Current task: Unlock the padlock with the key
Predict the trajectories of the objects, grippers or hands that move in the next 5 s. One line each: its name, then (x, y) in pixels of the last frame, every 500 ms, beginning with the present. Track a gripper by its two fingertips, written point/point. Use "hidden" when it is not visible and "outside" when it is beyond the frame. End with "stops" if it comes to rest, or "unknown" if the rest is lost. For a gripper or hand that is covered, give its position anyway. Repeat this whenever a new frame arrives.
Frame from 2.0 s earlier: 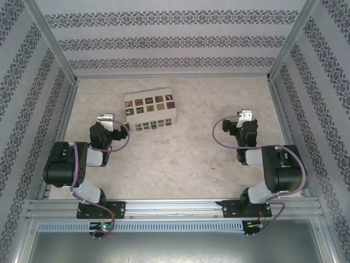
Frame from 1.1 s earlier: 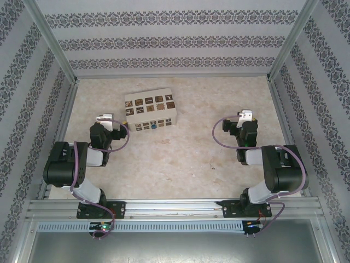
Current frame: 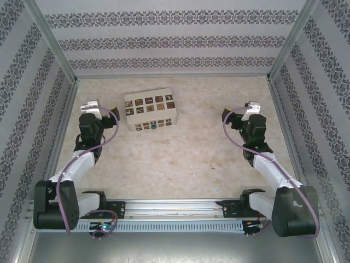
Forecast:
beige box with picture squares: (150, 110) (150, 110) (151, 110) (153, 109) (159, 112) (165, 121) (169, 126) stops
small blue padlock: (154, 126) (154, 126) (154, 126) (157, 126) (161, 129) (164, 139) (165, 145) stops
robot's left gripper: (93, 111)/(113, 108) (109, 119)/(123, 111) (119, 120)/(130, 111) (130, 117)/(138, 109) (135, 117)/(142, 110) (140, 124)/(148, 118) (144, 126)/(153, 120) (143, 127)/(153, 121) (126, 119)/(140, 115) (121, 126)/(135, 122) (120, 127)/(135, 123)
robot's right gripper: (227, 109)/(246, 112) (190, 105)/(204, 109) (176, 102)/(188, 107) (168, 103)/(179, 109) (171, 109)/(183, 114) (175, 123)/(188, 128) (179, 134)/(193, 138) (184, 135)/(199, 139) (207, 149)/(218, 151) (211, 165)/(217, 166) (211, 169)/(216, 169)

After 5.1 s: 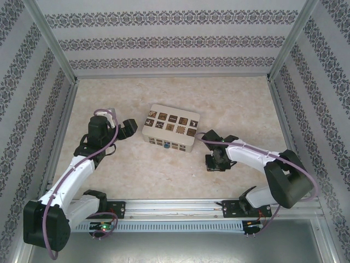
robot's left gripper: (120, 127)/(134, 123) (120, 128)/(134, 123) (120, 128)/(134, 123) (126, 129)/(138, 125) (150, 125)/(155, 116) (170, 120)/(170, 108) (174, 118)/(173, 108) (173, 115)/(173, 110) (173, 113)/(173, 112) (170, 112)/(170, 112) (173, 109)/(173, 109)
robot's right gripper: (211, 169)/(216, 169) (212, 168)/(214, 168) (212, 168)/(212, 168) (208, 158)/(208, 158) (196, 135)/(196, 135) (178, 125)/(178, 125) (168, 119)/(168, 119) (170, 122)/(170, 122) (171, 122)/(171, 122) (176, 122)/(180, 121) (173, 121)/(175, 120)

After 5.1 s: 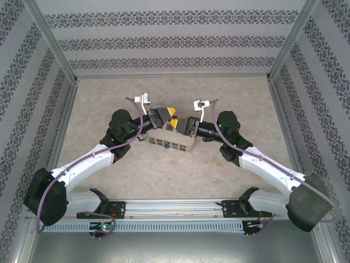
small metal key: (174, 116) (175, 117) (175, 119) (174, 123) hidden hidden hidden hidden (163, 121) (168, 122) (166, 122)
robot's left gripper: (174, 110)/(174, 110) (176, 110)/(176, 110) (175, 111)/(176, 111) (150, 106)/(154, 102) (150, 122)/(156, 112) (155, 124)/(160, 117) (159, 122)/(159, 121) (156, 122)/(156, 122) (161, 117)/(161, 117) (166, 118)/(166, 118) (167, 118)/(167, 118)
robot's right gripper: (171, 121)/(174, 121) (171, 120)/(172, 120) (172, 119)/(172, 119) (179, 128)/(179, 128) (174, 127)/(174, 127) (165, 125)/(165, 125) (163, 125)/(163, 125) (166, 128)/(171, 118) (177, 121)/(182, 119) (169, 124)/(171, 123) (165, 124)/(166, 123)

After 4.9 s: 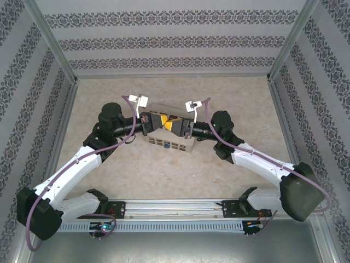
small metal key: (166, 122) (166, 122) (167, 122) (173, 130) hidden hidden hidden hidden hidden hidden hidden
robot's left gripper: (167, 117)/(167, 117) (167, 118)/(167, 118) (161, 115)/(165, 117) (147, 127)/(156, 129) (151, 144)/(160, 145) (153, 145)/(162, 147) (156, 146)/(164, 147) (159, 147)/(166, 148) (161, 145)/(167, 146) (163, 144)/(168, 144) (166, 145)/(172, 145)
robot's right gripper: (165, 124)/(166, 124) (166, 123)/(167, 123) (169, 123)/(169, 123) (175, 132)/(175, 132) stops

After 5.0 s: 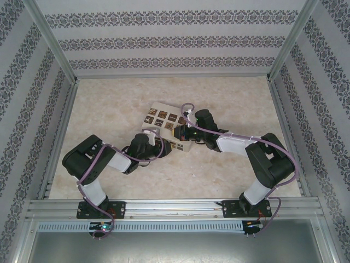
small metal key: hidden hidden hidden hidden hidden (184, 151) (181, 152) (178, 149) (175, 146) (174, 143) (173, 143)
robot's right gripper: (172, 133)/(173, 133) (172, 133)/(173, 133) (173, 133)/(173, 133) (174, 133)/(174, 133) (183, 137)/(183, 137) (189, 157)/(189, 157) (186, 156)/(186, 156) (179, 149)/(179, 149) (178, 148)/(178, 148) stops

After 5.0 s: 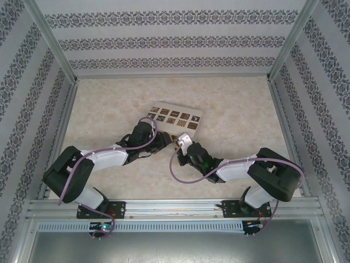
beige box with picture squares: (173, 124) (173, 123) (172, 122) (171, 121) (168, 120) (165, 117) (164, 117) (163, 118) (163, 119) (162, 120) (162, 122)
small metal key: (173, 143) (173, 142) (174, 141) (173, 141) (172, 139) (170, 137) hidden hidden hidden hidden (165, 146)
robot's left gripper: (169, 142)/(172, 140) (169, 142)/(171, 140) (169, 141)/(171, 140) (169, 141)/(171, 139) (167, 140)/(169, 138) (166, 137)/(168, 135) (165, 135)/(167, 134) (169, 140)/(171, 139) (165, 140)/(170, 136) (147, 144)/(153, 138) (148, 146)/(153, 140)
robot's right gripper: (177, 146)/(177, 146) (177, 145)/(177, 145) (177, 144)/(177, 144) (175, 143)/(175, 143) (174, 141)/(174, 141) (170, 138)/(170, 138) (169, 136)/(169, 136) (169, 140)/(169, 140) (169, 142)/(169, 142) (166, 145)/(166, 145) (164, 147)/(165, 147)

